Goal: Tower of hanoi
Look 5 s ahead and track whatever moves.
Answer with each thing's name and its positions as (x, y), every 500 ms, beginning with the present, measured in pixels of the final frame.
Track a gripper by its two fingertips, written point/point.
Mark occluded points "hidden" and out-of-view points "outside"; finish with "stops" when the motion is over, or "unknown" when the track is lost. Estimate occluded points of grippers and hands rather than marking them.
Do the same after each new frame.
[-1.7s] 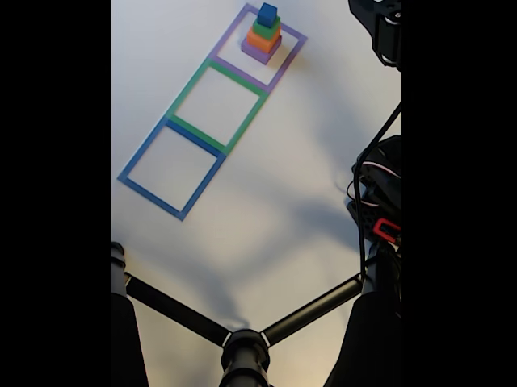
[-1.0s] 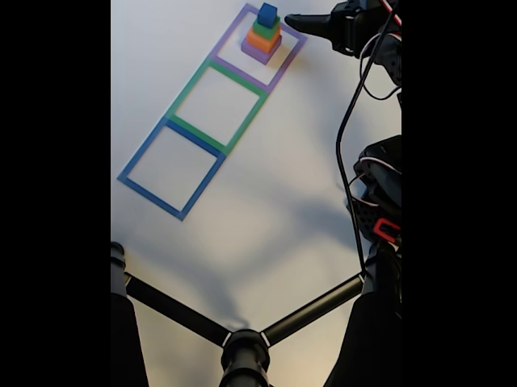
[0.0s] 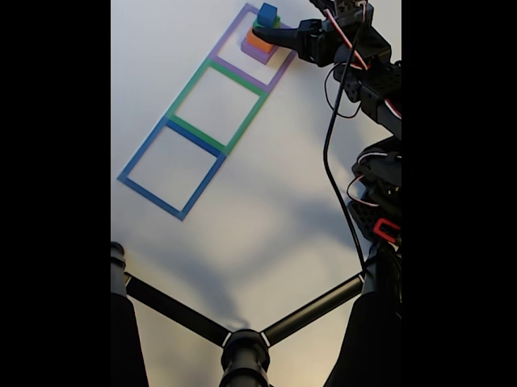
black robot gripper: (253, 31)/(309, 0) (250, 39)/(303, 6) (241, 44)/(292, 9) (239, 41)/(286, 9) (238, 37)/(283, 7) (238, 32)/(279, 6) (236, 34)/(275, 8) (237, 32)/(275, 7) (242, 27)/(275, 7) (246, 23)/(274, 7) (253, 18)/(273, 6)

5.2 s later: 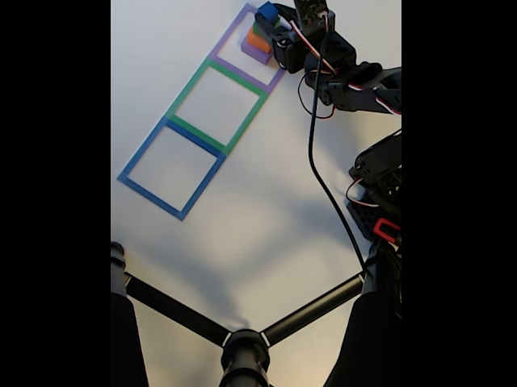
small blue cube: (268, 14) (268, 14) hidden hidden hidden (279, 56) (250, 79) (243, 88) (235, 98) (229, 97) (231, 100)
black robot gripper: (257, 15)/(272, 6) (256, 13)/(272, 5) (252, 0)/(268, 0) (263, 0)/(279, 0) (268, 23)/(284, 17) (270, 61)/(284, 45) (241, 84)/(254, 69) (233, 93)/(246, 78) (226, 102)/(238, 88) (220, 102)/(231, 88) (219, 107)/(232, 90)

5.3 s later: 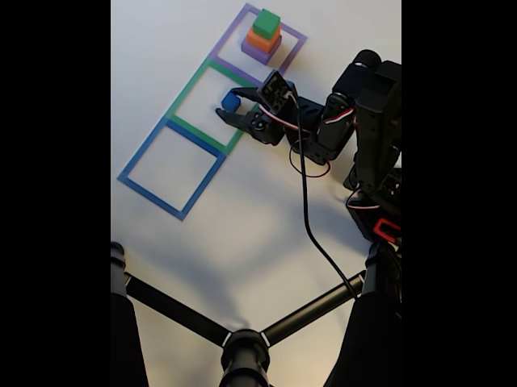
black robot gripper: (217, 110)/(232, 91) (210, 91)/(220, 75) (212, 73)/(216, 65) (275, 45)/(281, 35) (314, 50)/(336, 35) (320, 44)/(355, 27) (313, 38)/(357, 20) (286, 37)/(342, 12) (263, 45)/(316, 14) (252, 48)/(303, 13) (253, 45)/(304, 11)

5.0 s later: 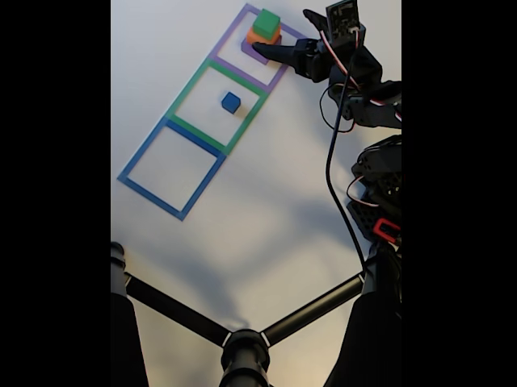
black robot gripper: (253, 45)/(304, 11) (246, 47)/(296, 11) (241, 45)/(290, 10) (237, 48)/(284, 13) (235, 48)/(283, 12) (233, 48)/(279, 13) (237, 40)/(278, 12) (241, 34)/(277, 12) (246, 29)/(275, 11) (251, 24)/(274, 11) (248, 21)/(270, 8)

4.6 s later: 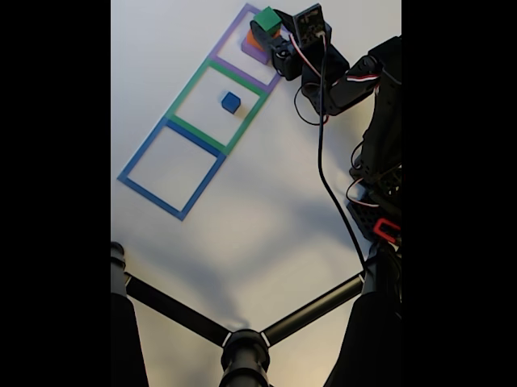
green cube: (267, 22) (263, 19) (259, 2) hidden (251, 10) (232, 62) (212, 114) (196, 148) (185, 154) (179, 157) (180, 158)
black robot gripper: (252, 23)/(274, 10) (247, 21)/(269, 8) (244, 4)/(267, 0) (246, 2)/(268, 0) (236, 20)/(256, 9) (217, 73)/(233, 56) (199, 126)/(211, 103) (183, 161)/(192, 134) (173, 166)/(180, 140) (167, 168)/(174, 143) (168, 169)/(174, 144)

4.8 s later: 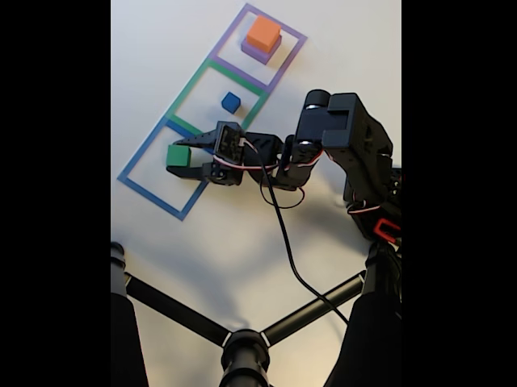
black robot gripper: (167, 168)/(174, 143) (169, 171)/(176, 145) (169, 164)/(176, 139) (167, 144)/(173, 122) (170, 117)/(176, 101) (250, 65)/(254, 54) (284, 86)/(312, 56) (267, 96)/(301, 61) (244, 108)/(277, 72) (221, 103)/(251, 62) (221, 104)/(252, 64)

